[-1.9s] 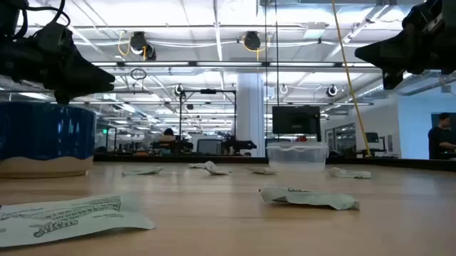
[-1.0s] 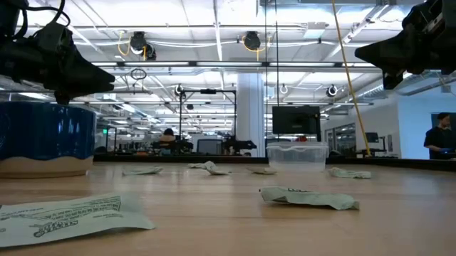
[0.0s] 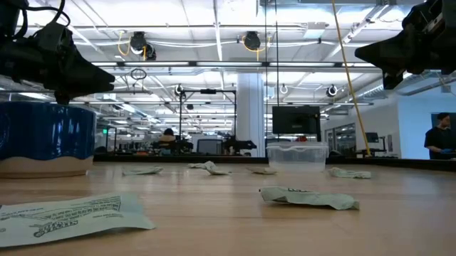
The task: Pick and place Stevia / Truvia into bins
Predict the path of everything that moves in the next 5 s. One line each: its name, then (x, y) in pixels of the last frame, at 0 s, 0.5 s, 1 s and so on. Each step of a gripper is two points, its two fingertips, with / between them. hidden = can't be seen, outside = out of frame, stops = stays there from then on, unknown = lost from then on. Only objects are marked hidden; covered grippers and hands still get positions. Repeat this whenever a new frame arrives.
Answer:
robot's left gripper: (114, 87)/(115, 80) (114, 87)/(115, 80) (114, 86)/(116, 79) (115, 85)/(114, 77) (115, 85)/(114, 75) (116, 87)/(118, 79) (131, 57)/(135, 51) (151, 97)/(158, 95) (163, 89)/(170, 86) (168, 82)/(174, 78) (168, 83)/(174, 79)
robot's right gripper: (359, 56)/(359, 56) (359, 56)/(359, 56) (359, 56)/(359, 56) (359, 56)/(359, 56) (359, 56)/(359, 56) (359, 56)/(359, 57) (359, 55)/(359, 55) (356, 43)/(356, 43) outside outside outside

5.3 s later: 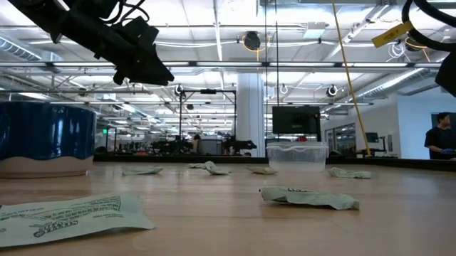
small green sweetener packet: hidden hidden hidden hidden (287, 95) (288, 126) (289, 155) (289, 164) stops
small green sweetener packet: (350, 174) (350, 174) (350, 174) (350, 174) (350, 174) (350, 174) (350, 174) (350, 174) (350, 173) (350, 173) (329, 147)
robot's left gripper: (169, 83)/(175, 79) (168, 84)/(174, 80) (167, 87)/(173, 83) (166, 88)/(172, 84) (169, 82)/(175, 78) (170, 78)/(176, 74) (166, 86)/(172, 82) (166, 87)/(172, 84) (166, 87)/(172, 84) (164, 89)/(170, 86) (162, 92)/(168, 89)
robot's right gripper: outside outside outside outside (304, 79)/(304, 79) (296, 136)/(296, 136) (292, 154)/(293, 153) (309, 107)/(309, 107) (354, 155)/(351, 153) (353, 172)/(352, 169) (350, 149)/(350, 149)

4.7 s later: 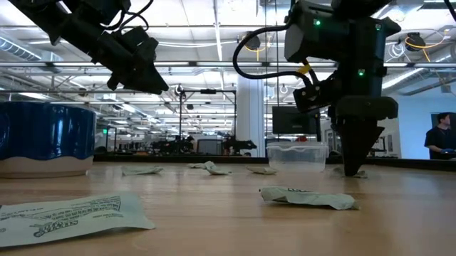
small green sweetener packet: (351, 173) (314, 129) (295, 139) (296, 162) stops
small green sweetener packet: (199, 166) (199, 166) (199, 166) (199, 166) (199, 166) (199, 166) (199, 166) (199, 166) (198, 165) (223, 129) (259, 138)
robot's left gripper: (163, 92)/(169, 89) (162, 92)/(169, 89) (166, 87)/(172, 83) (166, 87)/(172, 83) (162, 93)/(168, 90) (161, 96)/(167, 92) (181, 114)/(186, 108) (193, 162)/(200, 161) (196, 168)/(198, 168) (227, 126)/(227, 126) (276, 102)/(276, 102)
robot's right gripper: (356, 172)/(356, 172) (317, 105)/(317, 105) (298, 135)/(298, 135) (288, 134)/(289, 132) (284, 96)/(286, 98) (270, 65)/(271, 71) (265, 85)/(267, 89) (266, 93)/(268, 96) (285, 114)/(287, 116) (329, 141)/(330, 143) (367, 158)/(368, 160)

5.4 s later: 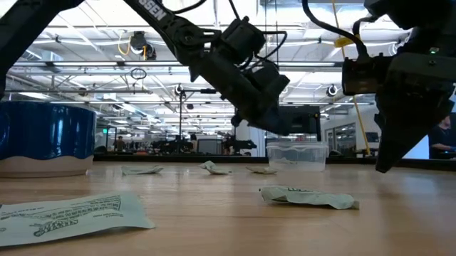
small green sweetener packet: (288, 145) (289, 151) (290, 158) (291, 163) stops
small green sweetener packet: (309, 198) (309, 198) (309, 198) (310, 197) (314, 194) (318, 191) (317, 184) (309, 171) (300, 157) (300, 159) (304, 166)
robot's left gripper: (288, 131)/(289, 130) (271, 97)/(274, 95) (206, 33)/(208, 32) (195, 34)/(197, 33) (195, 44)/(196, 42) (195, 44)/(197, 42) (195, 44)/(197, 42) (200, 39)/(202, 38) (205, 34)/(207, 32) (205, 33)/(207, 32) (198, 41)/(199, 39)
robot's right gripper: (383, 163)/(382, 164) (370, 156)/(370, 159) (289, 45)/(283, 56) (306, 168)/(285, 163) (323, 198)/(295, 182) (343, 226)/(326, 215) (320, 123)/(313, 119) (317, 103)/(317, 101) (296, 127)/(295, 126) (299, 139)/(297, 137) (279, 90)/(276, 89)

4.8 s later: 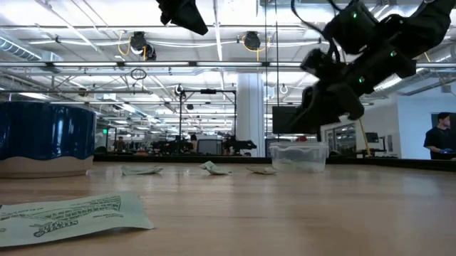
small green sweetener packet: hidden hidden hidden hidden hidden hidden hidden hidden hidden (81, 89) (233, 98)
blue ceramic mug: (44, 139) (44, 139) (44, 139) (44, 139) (61, 138) (72, 140) (68, 140) stops
robot's left gripper: (205, 34)/(207, 32) (175, 32)/(173, 26) (2, 98)/outside outside outside outside outside outside outside (115, 57)/(115, 57) (248, 78)/(248, 78)
robot's right gripper: (292, 127)/(289, 124) (285, 54)/(276, 59) (293, 46)/(282, 53) (277, 42)/(269, 44) (276, 50)/(269, 52) (276, 49)/(269, 51) (276, 51)/(269, 53) (277, 51)/(269, 53) (277, 51)/(269, 53) (276, 51)/(269, 53) (327, 73)/(320, 75)

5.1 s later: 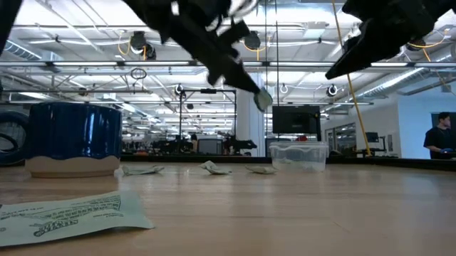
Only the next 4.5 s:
small green sweetener packet: (263, 100) (287, 143) (287, 157) stops
small green sweetener packet: (142, 171) (142, 171) (142, 171) (142, 171) (142, 171) (142, 171) (142, 171) (141, 170) (160, 163) (235, 115)
blue ceramic mug: (68, 140) (68, 140) (68, 140) (65, 140) (51, 139) (37, 139) stops
robot's left gripper: (260, 90)/(260, 90) (284, 136)/(284, 136) (282, 125)/(283, 128) (218, 131)/(214, 133) (142, 147)/(142, 147) (112, 154)/(111, 155) (142, 153)/(130, 157) (158, 164)/(147, 166) (152, 174)/(149, 174) (252, 105)/(252, 105)
robot's right gripper: (335, 71)/(329, 75) (354, 95)/(349, 99) (353, 89)/(347, 96) (348, 83)/(340, 89) (333, 58)/(325, 67) (333, 59)/(326, 68) (333, 59)/(326, 68) (333, 59)/(326, 68) (338, 70)/(330, 77) (338, 70)/(332, 79)

